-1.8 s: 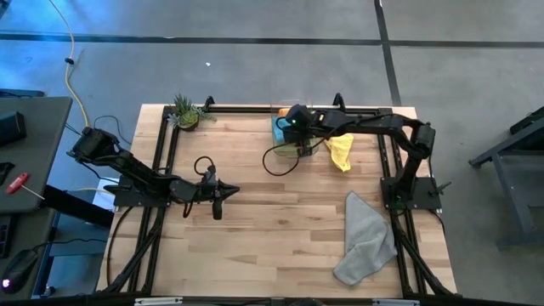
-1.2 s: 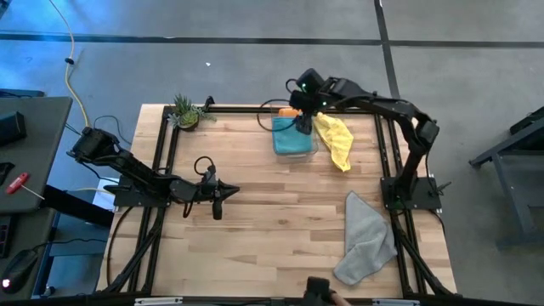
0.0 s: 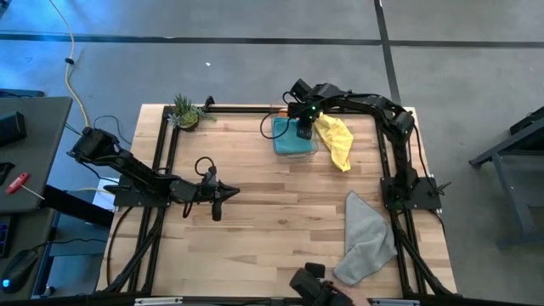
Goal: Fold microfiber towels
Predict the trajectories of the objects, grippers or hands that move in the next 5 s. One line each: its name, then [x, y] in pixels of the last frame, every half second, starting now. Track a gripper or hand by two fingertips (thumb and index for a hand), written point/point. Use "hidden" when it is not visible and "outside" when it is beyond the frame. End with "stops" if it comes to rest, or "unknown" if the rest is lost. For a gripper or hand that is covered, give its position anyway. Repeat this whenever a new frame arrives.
operator's hand: [328, 282]/[321, 290] [330, 280]/[324, 288] [333, 278]/[327, 286] [330, 282]/[324, 289] [327, 289]/[319, 293] [324, 292]/[316, 296] [324, 294]/[317, 299] [322, 299]/[316, 304] outside outside outside
robot's right gripper: [299, 129]/[299, 125] [296, 120]/[296, 119] [300, 123]/[301, 120] [297, 119]/[299, 114] [293, 129]/[293, 129] [292, 130]/[292, 130] [293, 122]/[293, 122] [289, 117]/[289, 117] [283, 119]/[283, 119] [280, 122]/[280, 122] [321, 142]/[321, 142]

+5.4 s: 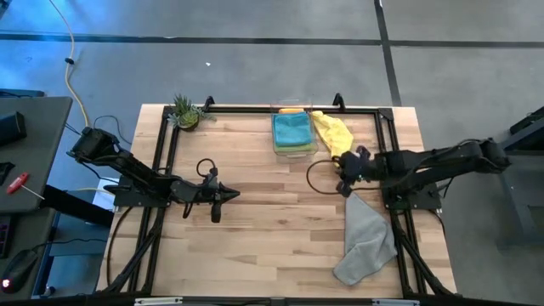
yellow microfiber towel: [336, 139] [336, 139] [336, 139] [336, 146] [335, 162] [327, 180] [302, 196] [281, 217] [275, 230] stops
robot's left gripper: [240, 194]/[240, 194] [241, 194]/[241, 194] [241, 194]/[241, 194] [243, 195]/[243, 196] [250, 193]/[250, 195] [253, 190]/[254, 196] [262, 185]/[263, 196] [255, 183]/[256, 192] [249, 191]/[249, 195] [254, 207]/[254, 207] [272, 209]/[272, 215]
robot's right gripper: [335, 172]/[337, 168] [342, 174]/[348, 165] [349, 169]/[349, 168] [353, 169]/[353, 169] [350, 165]/[350, 165] [338, 163]/[338, 163] [309, 188]/[309, 188] [270, 216]/[270, 216] [264, 227]/[261, 217] [291, 213]/[291, 212] [303, 204]/[303, 204]

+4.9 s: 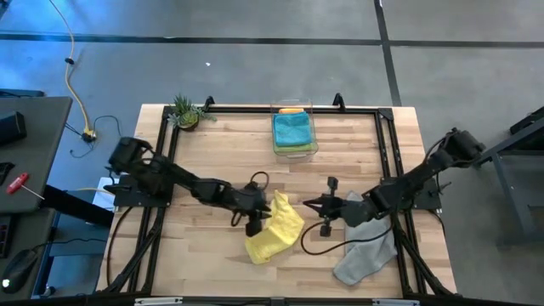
yellow microfiber towel: [276, 230] [276, 230] [276, 230] [266, 224] [252, 211] [247, 210] [247, 210] [247, 210] [247, 210] [251, 209] [257, 214]
robot's left gripper: [271, 211]/[271, 216] [277, 209]/[278, 215] [280, 216]/[280, 217] [259, 190]/[259, 190] [231, 179]/[231, 179] [223, 176]/[223, 176] [222, 177]/[222, 177] [223, 177]/[223, 177] [222, 177]/[222, 177] [215, 174]/[215, 174] [222, 181]/[223, 182]
robot's right gripper: [303, 203]/[303, 203] [304, 204]/[304, 204] [304, 205]/[304, 205] [305, 204]/[305, 204] [305, 204]/[305, 204] [294, 212]/[294, 210] [272, 210]/[274, 200] [272, 208]/[273, 204] [274, 218]/[274, 218] [287, 229]/[287, 229] [298, 237]/[298, 236]

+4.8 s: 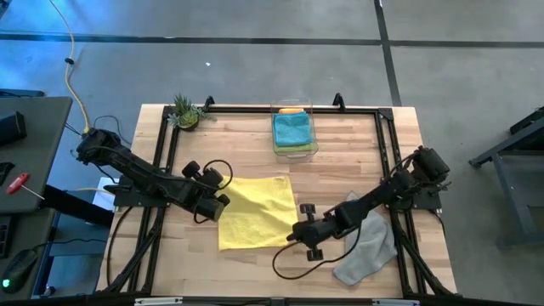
robot's left gripper: [217, 177]/[217, 177] [220, 180]/[222, 184] [229, 211]/[229, 214] [236, 229]/[236, 229] [233, 239]/[233, 239] [233, 240]/[233, 240] [232, 241]/[232, 241] [235, 237]/[235, 238] [243, 203]/[243, 203] [244, 183]/[244, 183] [241, 178]/[241, 178]
robot's right gripper: [295, 235]/[295, 235] [302, 243]/[302, 237] [297, 212]/[297, 211] [281, 189]/[281, 189] [288, 182]/[288, 182] [291, 182]/[291, 182] [300, 180]/[300, 180] [307, 182]/[307, 182] [300, 188]/[300, 188] [298, 191]/[298, 191] [299, 238]/[299, 238]

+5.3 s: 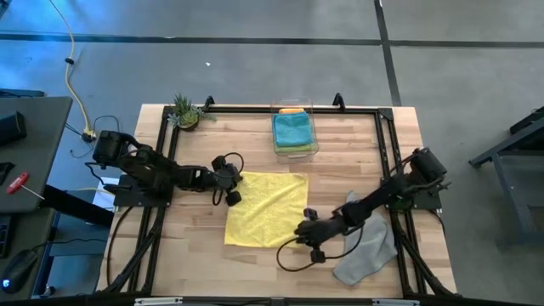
robot's left gripper: [241, 178]/[241, 178] [241, 179]/[241, 179] [241, 180]/[241, 180] [240, 209]/[240, 209] [237, 228]/[237, 228] [237, 235]/[237, 235] [236, 236]/[236, 237] [233, 243]/[231, 248] [233, 243]/[229, 253] [234, 242]/[234, 244] [236, 245]/[235, 245]
robot's right gripper: [296, 242]/[296, 242] [303, 246]/[303, 246] [304, 247]/[304, 247] [297, 207]/[297, 207] [304, 184]/[304, 184] [306, 182]/[306, 182] [307, 182]/[307, 182] [306, 188]/[306, 188] [309, 218]/[309, 211] [312, 250]/[309, 239] [309, 253]/[307, 245]

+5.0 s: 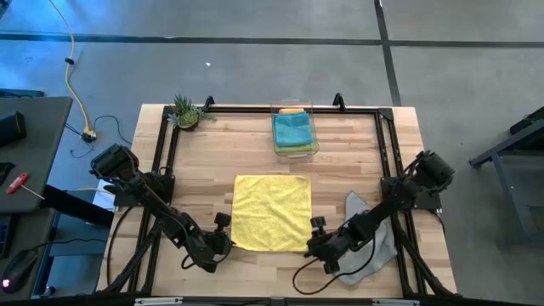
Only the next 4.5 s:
robot's left gripper: [236, 245]/[235, 245] [235, 244]/[235, 244] [233, 248]/[233, 248] [234, 239]/[234, 239] [233, 202]/[233, 202] [235, 195]/[235, 195] [230, 187]/[233, 193] [228, 193]/[228, 194] [231, 189]/[232, 191] [232, 189]/[233, 191]
robot's right gripper: [309, 253]/[307, 245] [308, 246]/[308, 245] [310, 250]/[310, 250] [309, 237]/[309, 237] [307, 204]/[307, 204] [306, 196]/[306, 196] [306, 189]/[311, 182] [309, 193]/[311, 191] [304, 194]/[309, 189] [304, 195]/[309, 191]

